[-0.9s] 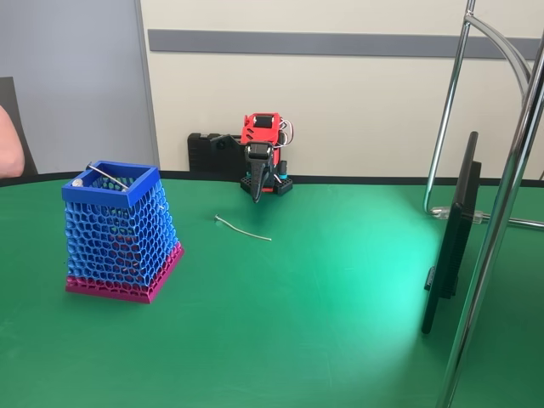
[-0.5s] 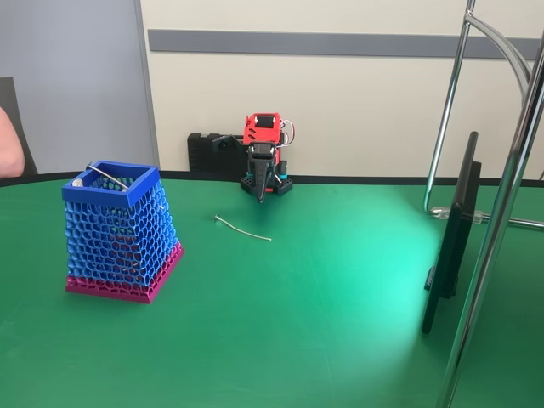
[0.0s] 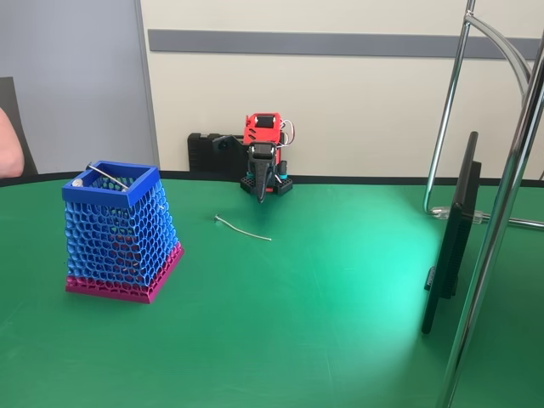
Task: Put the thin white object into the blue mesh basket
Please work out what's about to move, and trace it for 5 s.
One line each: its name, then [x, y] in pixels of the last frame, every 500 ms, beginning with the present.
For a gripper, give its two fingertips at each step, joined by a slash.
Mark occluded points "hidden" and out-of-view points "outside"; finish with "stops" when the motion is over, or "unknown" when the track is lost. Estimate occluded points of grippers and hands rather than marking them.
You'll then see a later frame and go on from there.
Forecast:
thin white cable: [241, 230] [241, 230] [241, 230] [241, 230] [241, 230] [241, 230] [241, 230] [241, 230] [241, 230] [238, 232] [227, 224]
gripper: [260, 204]/[260, 204] [257, 207]/[257, 207] [257, 198]/[257, 198] [246, 200]/[246, 200] [240, 211]/[235, 213] [235, 214]/[229, 217] [228, 215]/[221, 217] [227, 218]/[220, 221] [223, 220]/[217, 223] [222, 221]/[220, 221] [207, 214]/[206, 214]

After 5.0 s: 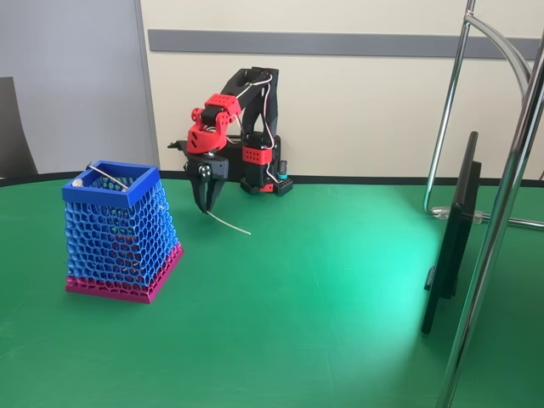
thin white cable: [227, 224] [174, 179] [131, 139] [100, 123] [91, 143] [92, 166] [101, 178] hidden hidden hidden hidden
gripper: [207, 214]/[206, 214] [147, 177]/[146, 176] [100, 117]/[99, 116] [75, 97]/[75, 96] [66, 109]/[66, 108] [69, 147]/[69, 147] [88, 163]/[92, 161] [121, 158]/[134, 153] [179, 149]/[191, 140] [229, 161]/[234, 154] [252, 184]/[252, 184]

